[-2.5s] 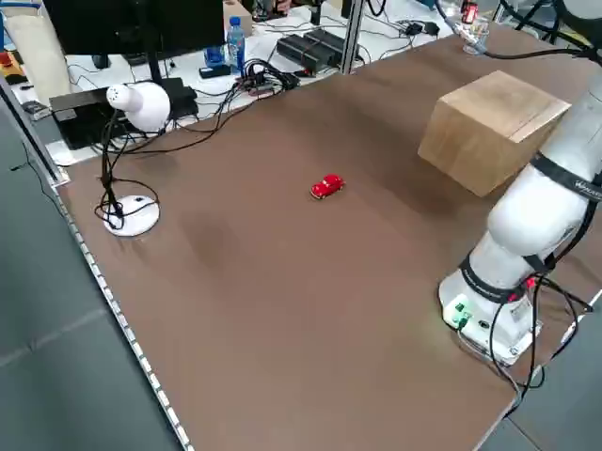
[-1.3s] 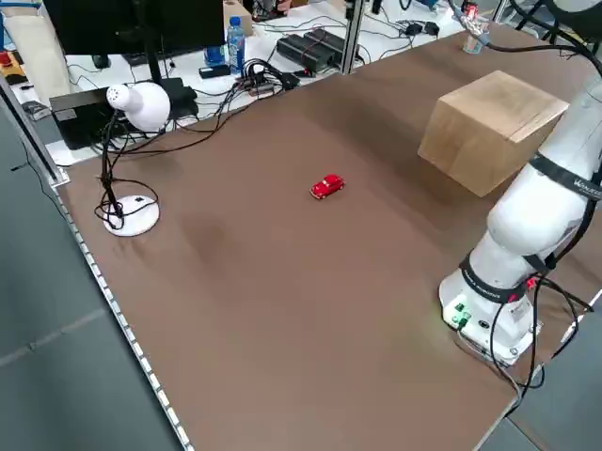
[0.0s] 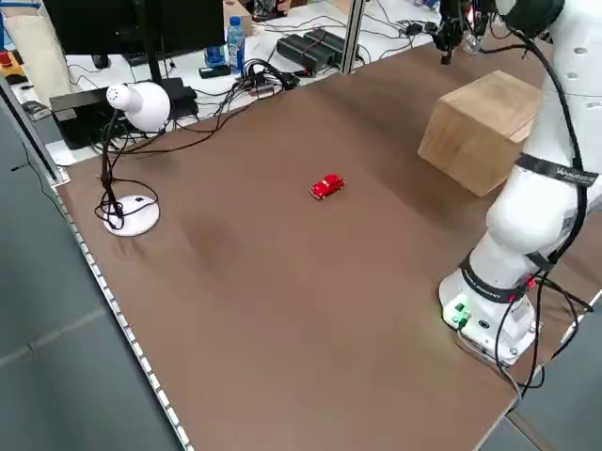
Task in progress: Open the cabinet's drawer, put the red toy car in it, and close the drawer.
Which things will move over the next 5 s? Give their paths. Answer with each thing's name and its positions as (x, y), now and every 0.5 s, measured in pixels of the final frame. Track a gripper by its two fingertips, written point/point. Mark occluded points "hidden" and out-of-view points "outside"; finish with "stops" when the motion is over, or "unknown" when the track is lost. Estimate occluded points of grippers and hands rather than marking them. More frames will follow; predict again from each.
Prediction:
left black gripper: (435, 41)/(446, 63) (440, 56)/(451, 77) (446, 71)/(455, 91) (446, 77)/(455, 92) (447, 82)/(454, 92) (447, 85)/(455, 92) (450, 84)/(456, 92) stops

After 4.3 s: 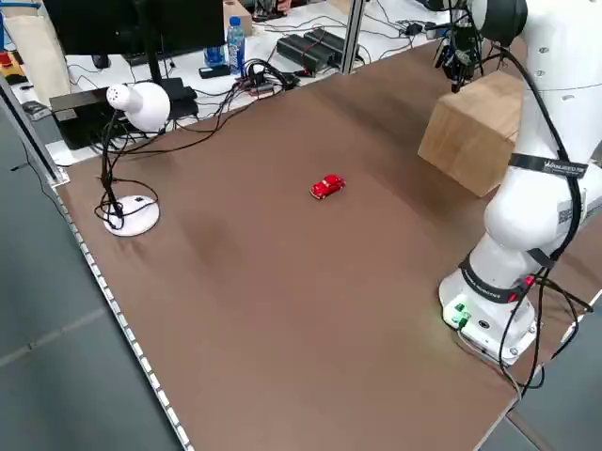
wooden drawer: hidden hidden hidden (476, 108) (472, 106) (466, 103) (459, 99) (456, 98) stops
left black gripper: (452, 83)/(456, 92) (452, 83)/(456, 92) (451, 82)/(456, 92) (449, 80)/(456, 92) (445, 78)/(456, 92) (441, 75)/(456, 92) (437, 72)/(456, 92) (435, 71)/(456, 92) (433, 70)/(456, 92) (431, 66)/(456, 91) (429, 61)/(456, 89)

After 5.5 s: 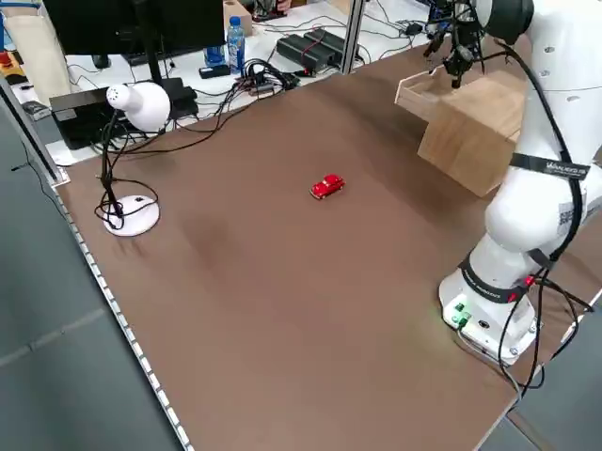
left black gripper: (427, 56)/(455, 87) (405, 63)/(430, 81) (382, 70)/(405, 75) (361, 79)/(380, 80) (342, 92)/(355, 101) (327, 107)/(336, 124) (325, 137)/(341, 154) (323, 160)/(343, 178) (319, 172)/(339, 189) (320, 176)/(337, 191) (322, 178)/(336, 191)

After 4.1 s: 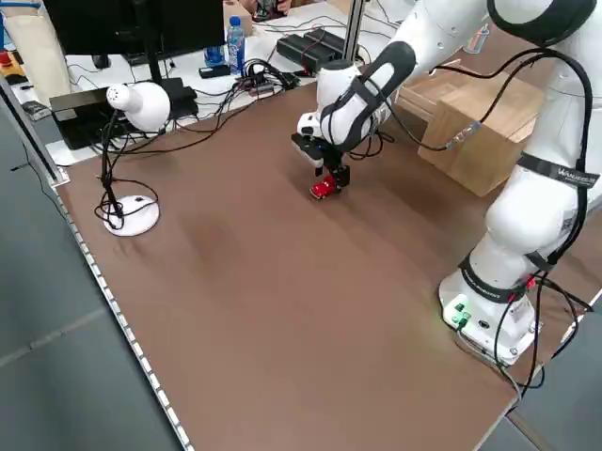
red toy car: (327, 186) (328, 186) (328, 186) (338, 162) (355, 123) (373, 87) (398, 65) (420, 65) (435, 71) (439, 78) (443, 85)
left black gripper: (318, 175)/(339, 192) (320, 176)/(337, 191) (323, 178)/(336, 191) (333, 155)/(345, 167) (350, 115)/(361, 127) (368, 79)/(379, 90) (394, 58)/(405, 68) (416, 58)/(427, 69) (431, 65)/(442, 76) (435, 72)/(446, 82) (439, 79)/(451, 88)

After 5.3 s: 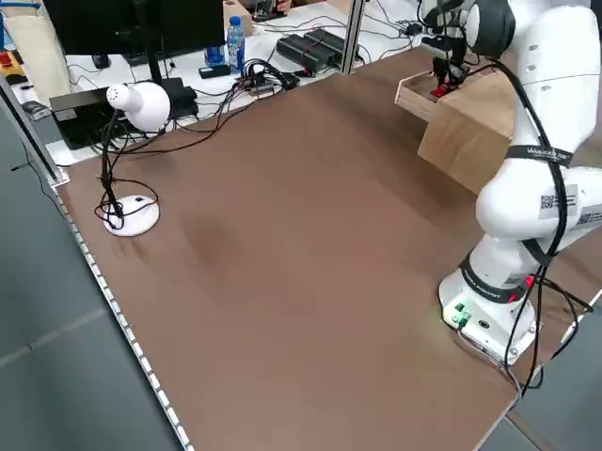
left black gripper: (441, 83)/(453, 91) (440, 82)/(457, 90) (438, 81)/(461, 88) (429, 65)/(449, 76) (420, 50)/(436, 63) (394, 41)/(408, 54) (369, 32)/(379, 44) (350, 26)/(360, 34) (339, 24)/(358, 24) (330, 23)/(356, 17) (325, 28)/(355, 21)
right black gripper: outside outside outside outside outside outside outside (467, 30)/(473, 32) (452, 42)/(457, 45) (440, 53)/(445, 56) (439, 59)/(444, 61)

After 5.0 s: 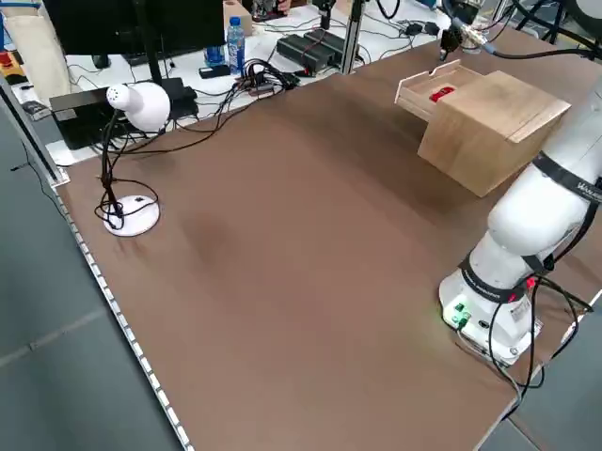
wooden drawer: (453, 96) (453, 96) (453, 96) (457, 97) (462, 100) (469, 103) (478, 108) (483, 111) hidden hidden hidden
right black gripper: (439, 59)/(444, 61) (438, 62)/(443, 63) (437, 65)/(442, 66) (439, 68)/(444, 68) (443, 71)/(449, 70) (449, 74)/(455, 73) (458, 78)/(463, 77) (464, 80)/(469, 79) (466, 78)/(471, 77) (468, 75)/(472, 74) (464, 58)/(470, 58)

